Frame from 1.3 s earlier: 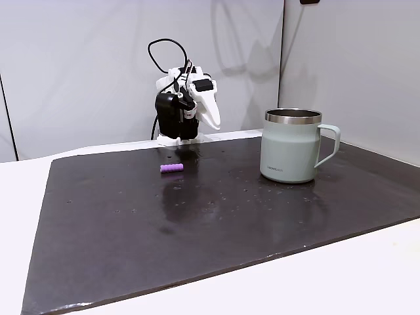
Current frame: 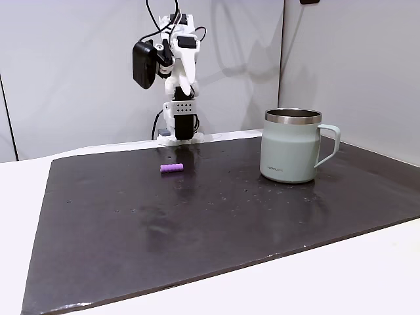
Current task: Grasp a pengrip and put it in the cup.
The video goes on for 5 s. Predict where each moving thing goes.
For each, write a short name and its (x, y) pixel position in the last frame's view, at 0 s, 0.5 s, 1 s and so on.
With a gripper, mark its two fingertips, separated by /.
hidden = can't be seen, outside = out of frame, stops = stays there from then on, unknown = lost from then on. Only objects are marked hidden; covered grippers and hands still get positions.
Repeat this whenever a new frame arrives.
purple pen grip: (172, 168) (172, 168) (172, 168) (172, 168) (172, 168) (172, 168) (170, 150) (162, 104) (186, 67) (242, 58) (284, 70)
white robot gripper: (192, 83)/(188, 94) (166, 93)/(165, 101) (170, 120)/(168, 121) (174, 146)/(169, 141) (175, 167)/(170, 159) (173, 174)/(170, 166) (169, 154)/(168, 149) (160, 106)/(161, 104) (185, 67)/(185, 68) (242, 57)/(239, 59) (285, 70)/(280, 73)

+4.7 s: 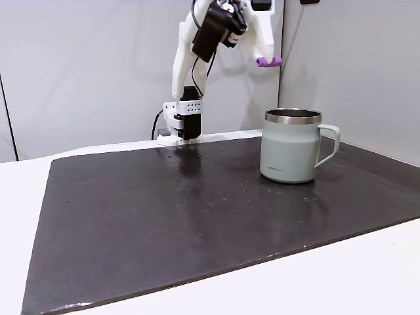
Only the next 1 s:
purple pen grip: (269, 62) (293, 75) hidden
white robot gripper: (269, 62)/(264, 64) (295, 75)/(290, 78) (330, 42)/(291, 80)

